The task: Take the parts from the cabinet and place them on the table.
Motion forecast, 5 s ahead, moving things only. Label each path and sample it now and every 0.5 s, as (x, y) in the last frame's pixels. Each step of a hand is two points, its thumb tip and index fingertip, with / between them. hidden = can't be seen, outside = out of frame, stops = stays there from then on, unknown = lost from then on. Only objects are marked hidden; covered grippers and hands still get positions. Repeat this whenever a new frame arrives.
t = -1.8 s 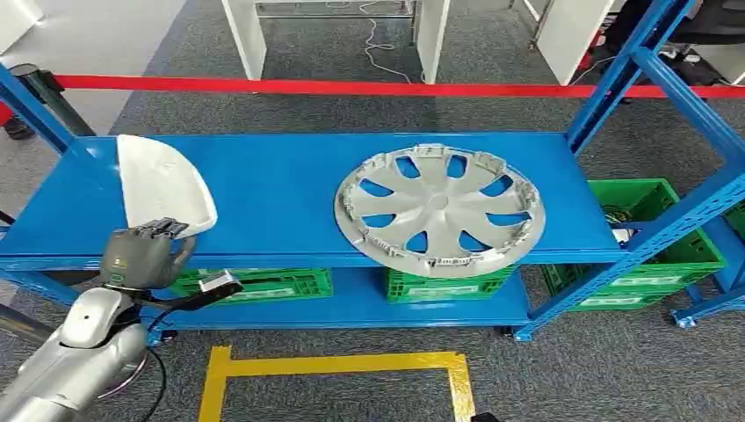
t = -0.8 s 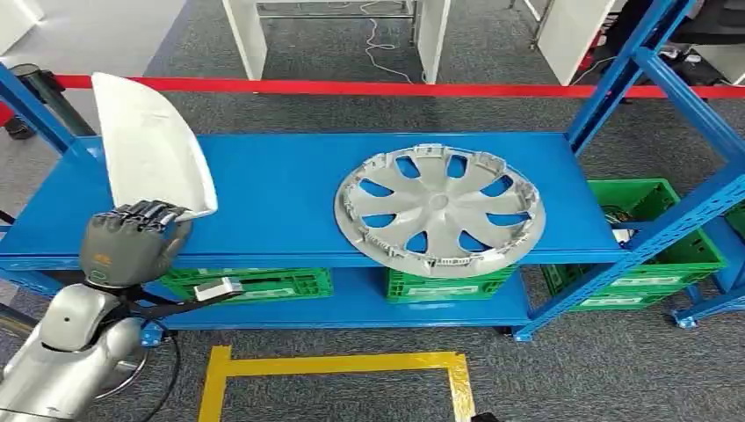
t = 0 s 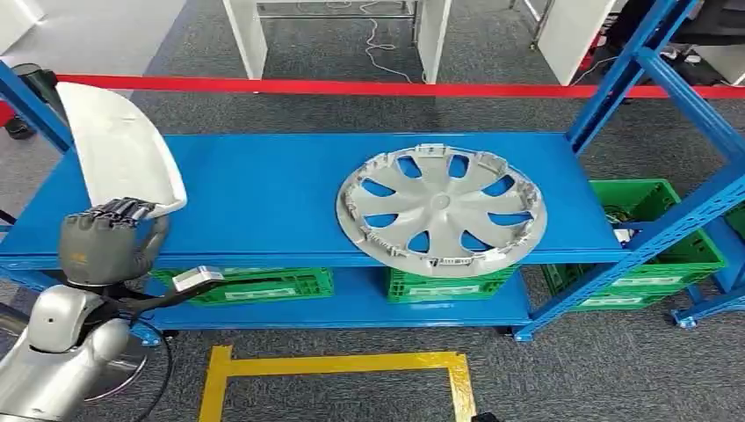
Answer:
white curved plastic cover: (122, 155) (113, 166) (97, 170) (102, 170) (87, 180) (71, 190) (60, 195) (54, 192) (48, 189) stops
left robot hand: (164, 216)/(154, 206) (151, 223)/(142, 213) (135, 227)/(126, 217) (141, 226)/(130, 216) (127, 236)/(114, 226) (114, 245)/(98, 237) (104, 249)/(85, 242) (98, 247)/(77, 238) (91, 244)/(69, 235) stops

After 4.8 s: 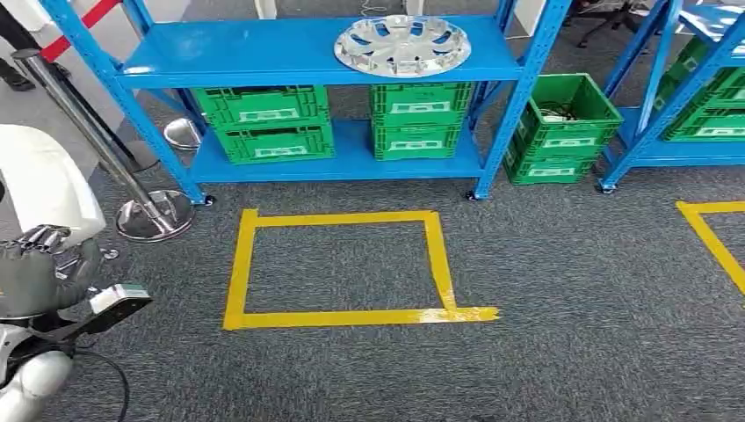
white curved plastic cover: (49, 184) (51, 184) (54, 184) (62, 182) (75, 180) (78, 181) (76, 181) (75, 183) (73, 185) (72, 188) (62, 179)
left robot hand: (90, 240)/(69, 231) (93, 240)/(72, 231) (96, 239)/(75, 231) (103, 238)/(82, 229) (113, 235)/(93, 226) (116, 237)/(98, 227) (114, 238)/(95, 227) (112, 239)/(93, 229) (110, 241)/(90, 230) (108, 242)/(87, 231) (104, 235)/(82, 224)

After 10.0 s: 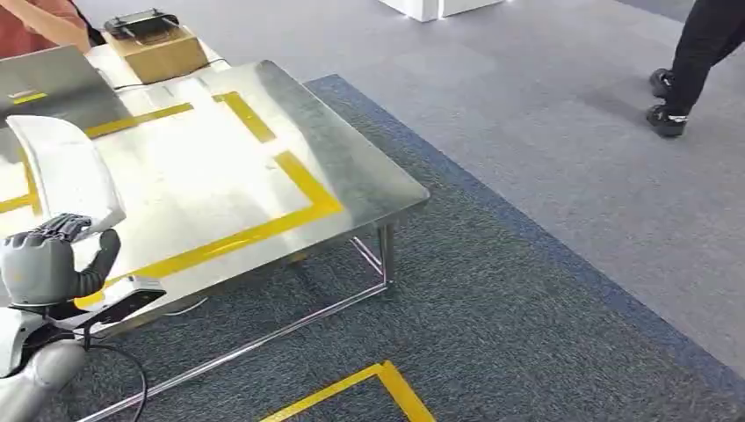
white curved plastic cover: (70, 176) (72, 176) (67, 178) (71, 175) (86, 169) (112, 167) (137, 165) (154, 168) (157, 181) (160, 193) (160, 195)
left robot hand: (109, 231)/(91, 220) (111, 230)/(92, 219) (106, 232)/(87, 222) (109, 229)/(90, 218) (123, 225)/(108, 214) (145, 221)/(137, 209) (167, 216)/(166, 204) (183, 215)/(187, 202) (189, 218)/(194, 205) (194, 221)/(201, 208) (207, 218)/(205, 194)

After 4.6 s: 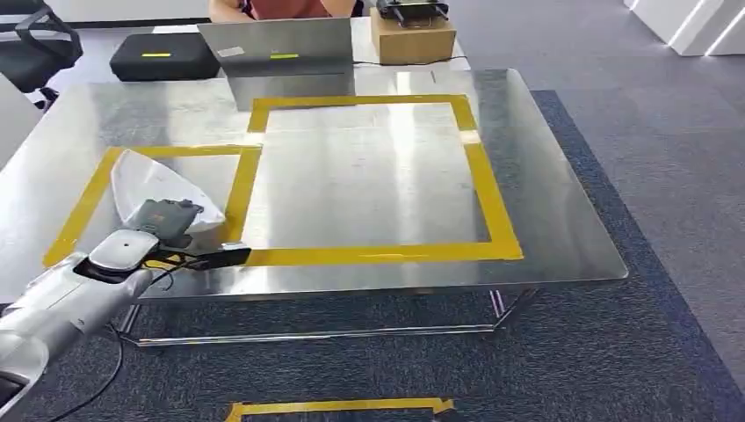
white curved plastic cover: (161, 196) (160, 195) (160, 194) (160, 192) (151, 190) (169, 170) (188, 150) (206, 132) (223, 114) (245, 105) (250, 103)
left robot hand: (196, 222)/(203, 209) (210, 217)/(205, 190) (223, 212)/(208, 172) (237, 207)/(211, 154) (234, 209)/(206, 156) (222, 215)/(193, 165) (210, 233)/(182, 201) (199, 253)/(173, 245) (187, 273)/(163, 288) (152, 382)/(127, 388) outside

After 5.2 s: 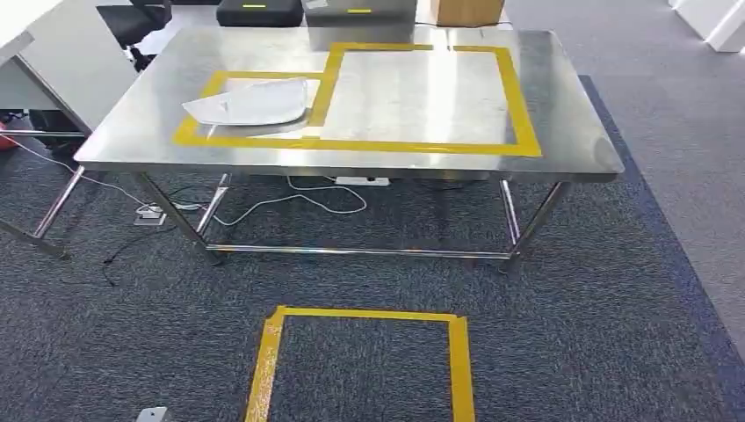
white curved plastic cover: (250, 103) (247, 97) (247, 85) (247, 71) (256, 54) (262, 40) (263, 31) (271, 21) (273, 21) (302, 20) (372, 17)

